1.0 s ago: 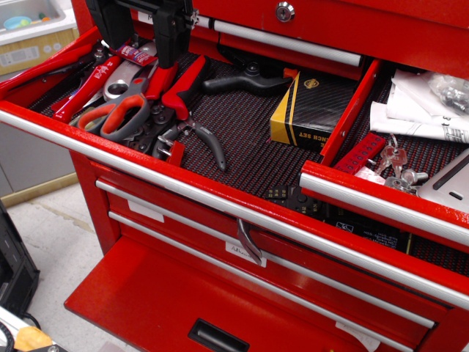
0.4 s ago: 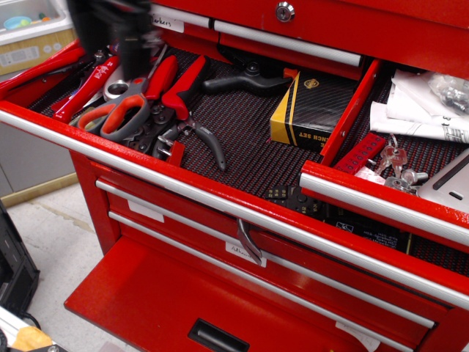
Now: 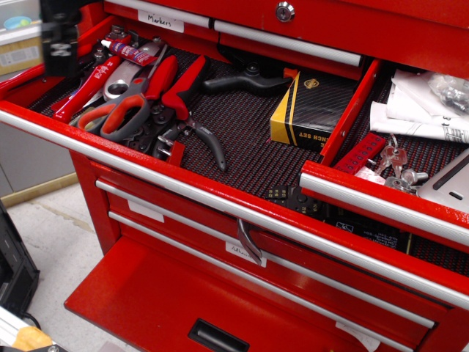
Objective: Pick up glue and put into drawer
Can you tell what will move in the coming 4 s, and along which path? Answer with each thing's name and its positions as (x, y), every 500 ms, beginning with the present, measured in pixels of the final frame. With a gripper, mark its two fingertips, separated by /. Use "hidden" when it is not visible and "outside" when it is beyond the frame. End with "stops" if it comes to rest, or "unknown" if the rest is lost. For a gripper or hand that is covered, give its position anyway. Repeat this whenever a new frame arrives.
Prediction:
red and blue glue tube: (130, 53) (130, 53) (130, 53) (130, 53) (132, 54) (133, 54) (131, 54) (178, 16) (261, 0)
black robot gripper: (62, 76)/(67, 38) (60, 60)/(83, 29) (80, 48)/(117, 26) (105, 61)/(139, 40) (119, 70)/(152, 48) (131, 69)/(149, 52) (136, 67)/(144, 54) (197, 23)/(201, 12) outside

